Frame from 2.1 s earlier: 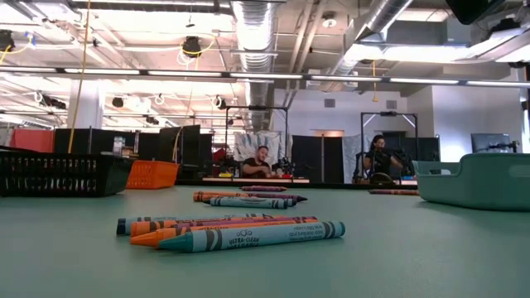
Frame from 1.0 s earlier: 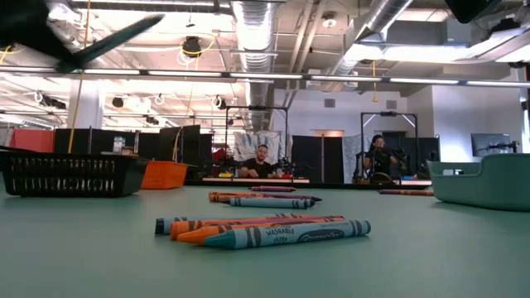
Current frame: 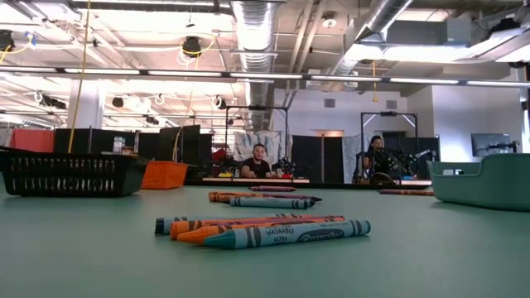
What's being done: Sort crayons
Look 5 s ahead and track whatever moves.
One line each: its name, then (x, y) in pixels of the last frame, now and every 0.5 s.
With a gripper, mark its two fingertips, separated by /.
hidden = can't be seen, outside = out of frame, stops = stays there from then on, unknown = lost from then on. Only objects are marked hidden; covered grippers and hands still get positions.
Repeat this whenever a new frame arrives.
robot's left gripper: outside outside outside outside outside outside (224, 57)/(226, 62) (181, 48)/(183, 56) outside (165, 24)/(160, 16) (178, 27)/(174, 19)
robot's right gripper: outside outside outside outside outside outside (483, 119)/(483, 119) (494, 160)/(495, 160) (487, 162)/(494, 165) (464, 101)/(464, 111) outside

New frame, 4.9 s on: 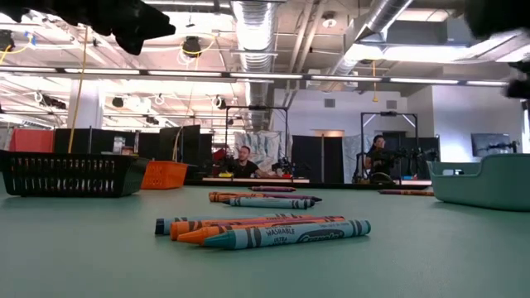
robot's left gripper: (176, 28)/(171, 20) (178, 36)/(173, 28) (179, 35)/(174, 28) (177, 38)/(172, 29) (176, 40)/(171, 31) (176, 40)/(172, 32) (176, 40)/(172, 32) (176, 40)/(172, 32) (176, 40)/(172, 32) (176, 41)/(171, 34) (175, 44)/(170, 37)

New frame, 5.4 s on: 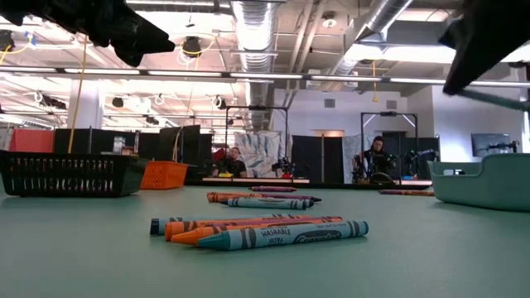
robot's left gripper: (175, 45)/(170, 38) (171, 55)/(166, 48) (171, 55)/(166, 48) (189, 88)/(185, 81) (231, 157)/(230, 158) (235, 184)/(231, 187) (225, 194)/(220, 197) (217, 201)/(212, 204) (216, 203)/(211, 205) (211, 206)/(210, 207) (222, 197)/(222, 197)
robot's right gripper: (451, 93)/(451, 93) (444, 133)/(444, 133) (457, 151)/(463, 149) (413, 110)/(419, 111) (390, 79)/(392, 82) stops

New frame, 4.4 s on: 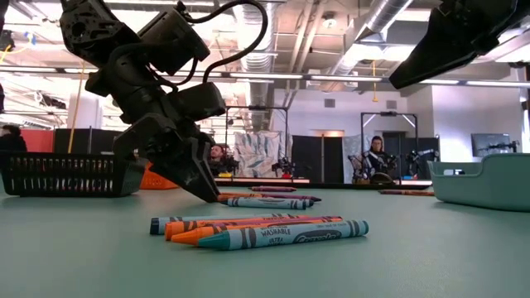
orange crayon: (238, 198) (238, 196) (236, 156) (184, 136) hidden hidden hidden hidden hidden hidden hidden
teal crayon: (263, 203) (263, 203) (263, 203) (263, 203) (263, 203) (263, 203) (263, 203) (263, 203) (263, 203) (313, 172) (363, 142)
robot's left gripper: (212, 206)/(209, 207) (216, 203)/(215, 203) (224, 155)/(224, 156) (171, 124)/(171, 124) (140, 146)/(143, 147) (168, 136)/(176, 135) (208, 86)/(203, 77) (227, 98)/(224, 92) stops
robot's right gripper: (391, 81)/(393, 84) (391, 81)/(393, 84) (391, 81)/(393, 84) (390, 80)/(392, 83) (374, 120)/(378, 118) (347, 118)/(350, 118) (269, 153)/(269, 151) (270, 188)/(270, 186) (282, 205)/(282, 202) (285, 225)/(285, 224) (327, 132)/(327, 132)

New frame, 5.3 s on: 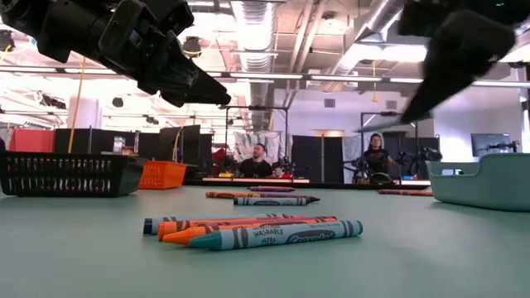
teal crayon: (393, 123) (472, 142) hidden hidden hidden hidden hidden hidden hidden hidden hidden
orange crayon: (235, 195) (235, 195) (235, 195) (235, 195) (235, 195) (235, 195) (235, 195) (234, 195) (234, 176) (210, 144) (172, 141)
purple crayon: (290, 198) (290, 198) (290, 198) (290, 198) (290, 198) (290, 198) (290, 198) (292, 198) (297, 197) (304, 196) (307, 196)
robot's left gripper: (230, 99)/(226, 93) (230, 99)/(226, 93) (229, 101)/(225, 95) (230, 107)/(227, 103) (229, 159)/(227, 162) (242, 183)/(238, 187) (226, 198)/(221, 200) (214, 207)/(212, 208) (221, 194)/(221, 195) (212, 128)/(212, 128) (156, 152)/(156, 153)
robot's right gripper: (407, 121)/(407, 121) (491, 140)/(492, 139) (487, 150)/(490, 148) (487, 151)/(489, 148) (441, 103)/(442, 102) (410, 70)/(409, 71) (409, 70)/(409, 72) (409, 70)/(408, 71) (409, 70)/(408, 72) (403, 65)/(402, 67) (398, 62)/(398, 63)

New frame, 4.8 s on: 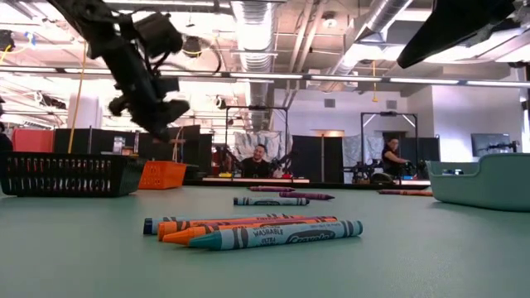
blue crayon: (400, 191) (400, 191) (400, 191) (400, 191) (400, 191) (400, 191) (400, 191) (398, 191) (396, 190) (420, 159) (449, 119)
robot's left gripper: (166, 141)/(167, 142) (154, 160)/(157, 161) (161, 150)/(169, 152) (212, 113)/(211, 108) (181, 89)/(174, 83) (185, 86)/(178, 80) (185, 91)/(178, 86) (181, 98)/(174, 93) stops
robot's right gripper: (399, 62)/(399, 64) (392, 66)/(393, 67) (390, 68)/(391, 69) (376, 104)/(378, 104) (361, 143)/(364, 142) (393, 165)/(395, 164) (407, 174)/(405, 173) (401, 193)/(399, 192) (395, 193)/(395, 193) (376, 166)/(376, 166) (400, 105)/(400, 105)

